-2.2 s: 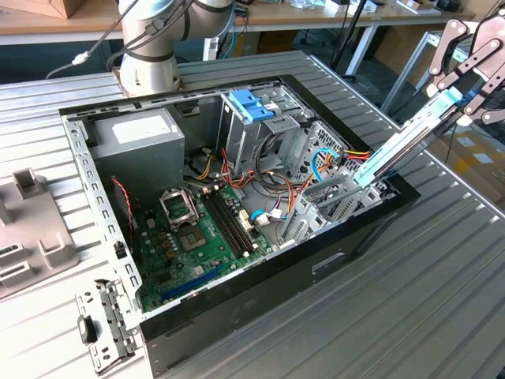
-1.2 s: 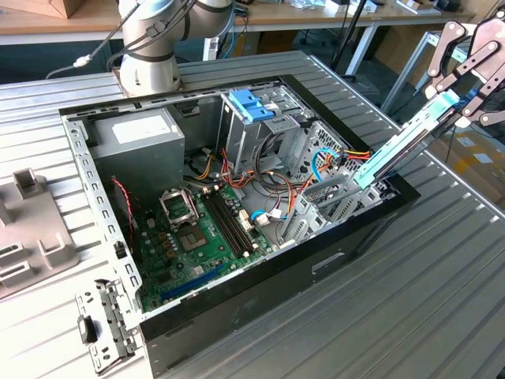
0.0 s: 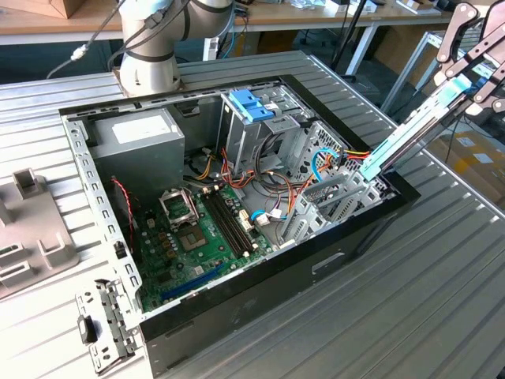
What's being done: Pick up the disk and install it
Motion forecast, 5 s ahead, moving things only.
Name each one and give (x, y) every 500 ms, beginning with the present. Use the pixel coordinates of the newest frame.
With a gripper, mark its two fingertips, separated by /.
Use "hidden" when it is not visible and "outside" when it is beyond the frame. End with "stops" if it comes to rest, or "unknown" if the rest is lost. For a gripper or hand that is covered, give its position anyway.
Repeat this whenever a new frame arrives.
hard disk in blue caddy: (431, 125) (432, 125) (433, 125) (438, 124) (441, 124) (445, 125) (454, 135) (454, 137) (452, 136) (449, 135) (446, 134)
gripper: (429, 101)/(445, 117) (429, 101)/(445, 117) (432, 102)/(448, 117) (436, 101)/(453, 116) (440, 100)/(457, 115) (441, 101)/(458, 116) (453, 113)/(471, 126) (451, 114)/(470, 127) (448, 113)/(465, 126) (438, 108)/(455, 121) (435, 106)/(451, 119)

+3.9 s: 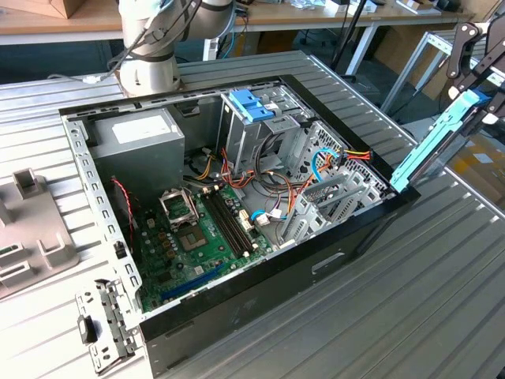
hard disk in blue caddy: (452, 137) (449, 135) (446, 134) (444, 133) (441, 132) (438, 131) (435, 132) (433, 132) (430, 133) (427, 133) (424, 134)
gripper: (449, 113)/(467, 127) (440, 109)/(457, 122) (435, 106)/(451, 119) (435, 106)/(451, 119) (435, 106)/(451, 119) (434, 106)/(451, 119) (432, 107)/(449, 120) (429, 108)/(445, 122) (425, 110)/(441, 123) (421, 111)/(438, 125) (419, 112)/(436, 126)

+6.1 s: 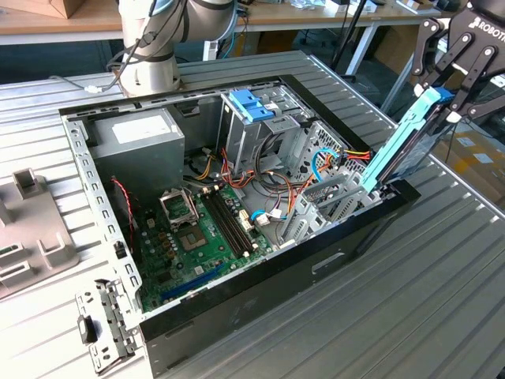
hard disk in blue caddy: (420, 136) (416, 136) (411, 137) (407, 138) (403, 138) (397, 137) (391, 136) (385, 135) (380, 136) (377, 137) (375, 137)
gripper: (416, 113)/(433, 127) (415, 114)/(432, 128) (412, 116)/(429, 130) (405, 117)/(422, 131) (400, 117)/(416, 131) (394, 117)/(411, 131) (386, 115)/(402, 129) (380, 115)/(396, 129) (376, 115)/(392, 129) (373, 116)/(389, 130) (371, 117)/(387, 131)

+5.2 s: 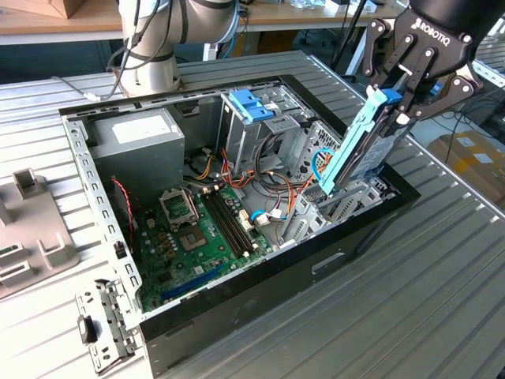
hard disk in blue caddy: (374, 137) (371, 138) (368, 140) (365, 141) (363, 142) (361, 143) (360, 143) (358, 144) (359, 146) stops
gripper: (369, 117)/(385, 131) (365, 116)/(381, 131) (361, 116)/(376, 130) (358, 120)/(373, 133) (356, 123)/(370, 136) (354, 124)/(369, 138) (354, 124)/(368, 138) (352, 126)/(366, 139) (351, 127)/(366, 141) (353, 130)/(368, 144) (354, 132)/(369, 146)

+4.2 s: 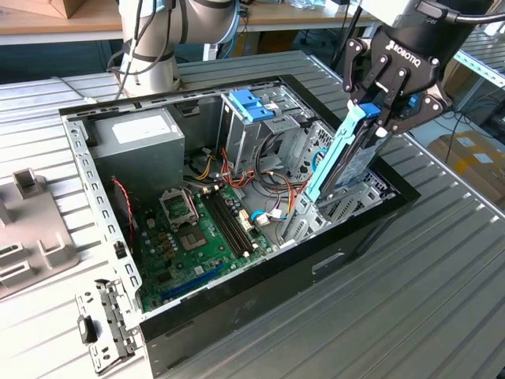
hard disk in blue caddy: (359, 147) (360, 148) (361, 149) (361, 149) (361, 149) (360, 148) (360, 149) (359, 151) (358, 152) (358, 152) (339, 180)
gripper: (352, 128)/(367, 142) (354, 131)/(369, 144) (353, 133)/(368, 147) (353, 134)/(367, 148) (354, 133)/(368, 147) (353, 131)/(367, 145) (353, 130)/(367, 144) (350, 135)/(364, 149) stops

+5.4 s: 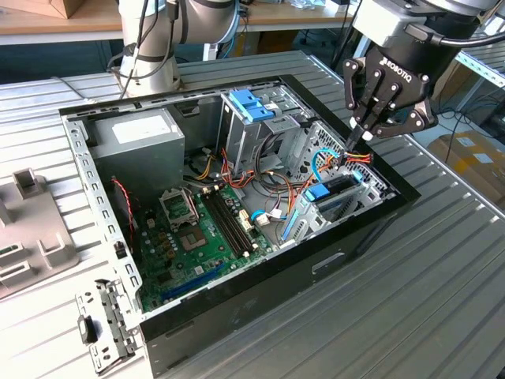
gripper: (355, 145)/(355, 145) (355, 145)/(355, 145) (356, 145)/(356, 145) (362, 143)/(362, 143) (365, 142)/(365, 142) (368, 141)/(369, 141) (371, 140)/(371, 140) (371, 140)/(371, 140) (371, 140)/(371, 140) (372, 141)/(372, 141) (375, 141)/(375, 142)

